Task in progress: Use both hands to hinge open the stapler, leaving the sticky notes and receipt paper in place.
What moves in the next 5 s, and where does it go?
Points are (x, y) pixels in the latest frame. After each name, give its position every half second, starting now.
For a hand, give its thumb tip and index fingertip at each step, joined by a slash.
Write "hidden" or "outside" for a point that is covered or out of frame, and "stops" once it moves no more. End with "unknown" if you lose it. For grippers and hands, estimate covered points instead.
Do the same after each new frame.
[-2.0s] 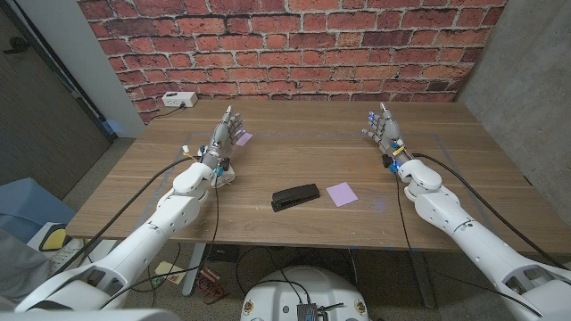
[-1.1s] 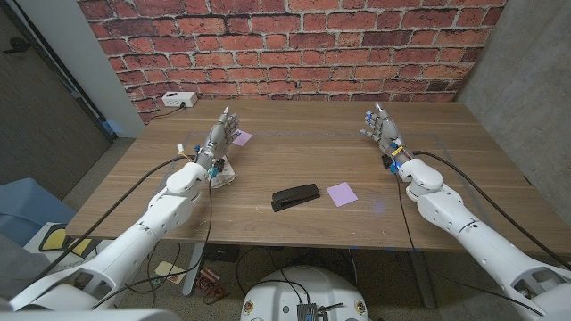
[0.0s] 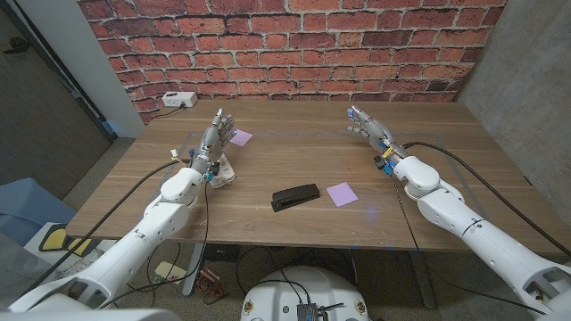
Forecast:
right robot hand: (353, 107)/(349, 111) (344, 113)/(342, 112) (335, 120)/(335, 113) (326, 127)/(327, 115) (320, 136)/(322, 121) (314, 145)/(316, 125) (309, 153)/(311, 129) (306, 159)/(306, 133) (302, 164)/(301, 138) (299, 171)/(296, 143) (296, 176)/(292, 148)

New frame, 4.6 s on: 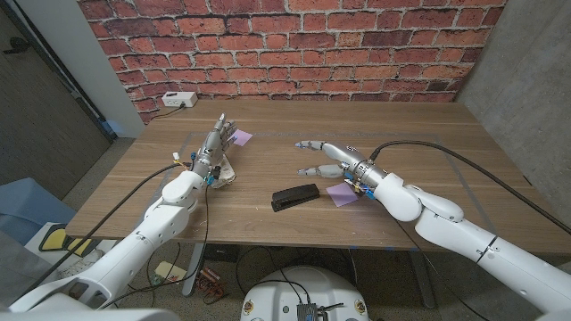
right robot hand: (299, 172)/(295, 144) (295, 177)/(291, 149) (291, 181)/(286, 154) (287, 189)/(281, 161) (287, 193)/(280, 167) (287, 197)/(279, 172) (287, 201)/(279, 177) (288, 205)/(279, 181) (287, 206)/(279, 186) (289, 207)/(281, 190) (289, 208)/(282, 192)

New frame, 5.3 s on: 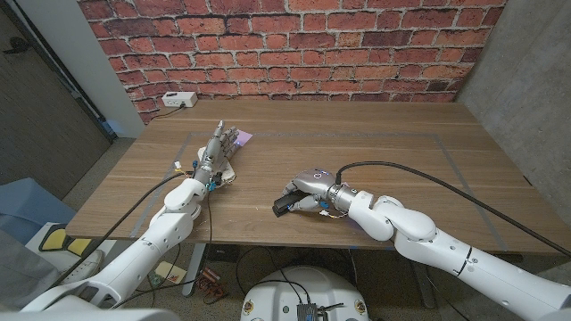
black stapler: (294, 199) (293, 199) (292, 196) (293, 190) (296, 184) (298, 177) (299, 169) (300, 160) (303, 153) (306, 148) (309, 147)
left robot hand: (221, 121)/(235, 128) (220, 122)/(234, 129) (219, 123)/(233, 129) (220, 123)/(234, 129) (222, 121)/(236, 126) (224, 119)/(240, 124) (227, 117)/(244, 122) (232, 115)/(250, 119) (235, 115)/(252, 117) (238, 117)/(253, 116) (244, 120)/(256, 116)
right robot hand: (289, 209)/(283, 193) (288, 207)/(282, 191) (285, 204)/(282, 187) (286, 198)/(284, 181) (289, 192)/(288, 174) (291, 183)/(292, 165) (292, 173)/(296, 156) (294, 163)/(300, 146) (298, 154)/(306, 138) (302, 148)/(312, 133) (305, 145)/(316, 132)

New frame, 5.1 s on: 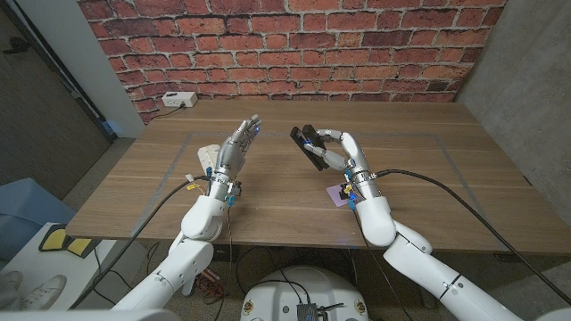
left robot hand: (245, 121)/(257, 116) (249, 124)/(262, 118) (263, 128)/(272, 119) (276, 130)/(282, 120) (282, 133)/(286, 122) (284, 134)/(289, 123) (286, 135)/(292, 126) (289, 136)/(289, 130) (290, 138)/(289, 132) stops

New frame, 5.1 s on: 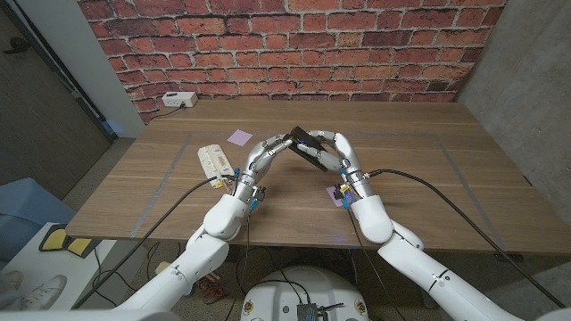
black stapler: (307, 148) (308, 148) (308, 146) (308, 146) (309, 146) (309, 144) (309, 144) (310, 143) (310, 142) (312, 140) (314, 137)
left robot hand: (291, 141)/(288, 136) (291, 142)/(287, 136) (289, 142)/(286, 136) (287, 142)/(284, 136) (285, 141)/(282, 135) (282, 139)/(279, 134) (280, 138)/(277, 133) (278, 138)/(275, 133) (276, 138)/(272, 133) (273, 136)/(270, 131) (270, 136)/(267, 130)
right robot hand: (299, 146)/(310, 133) (300, 145)/(310, 133) (301, 144)/(310, 131) (304, 141)/(314, 129) (307, 139)/(318, 127) (313, 136)/(325, 125) (319, 135)/(331, 125) (322, 134)/(336, 125) (327, 133)/(343, 125) (333, 131)/(351, 125) (339, 131)/(357, 125)

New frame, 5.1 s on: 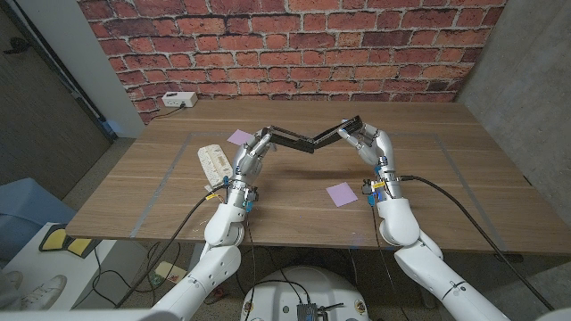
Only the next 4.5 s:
black stapler: (314, 136) (314, 135) (314, 134) (313, 134) (312, 133) (311, 132) (308, 133) (304, 131) (300, 129) (299, 126)
left robot hand: (269, 136)/(267, 129) (268, 135)/(265, 128) (266, 135)/(264, 128) (266, 134)/(264, 127) (264, 134)/(263, 126) (262, 134)/(261, 126) (259, 134)/(258, 126) (255, 134)/(254, 124) (251, 132)/(250, 123) (249, 130)/(248, 121)

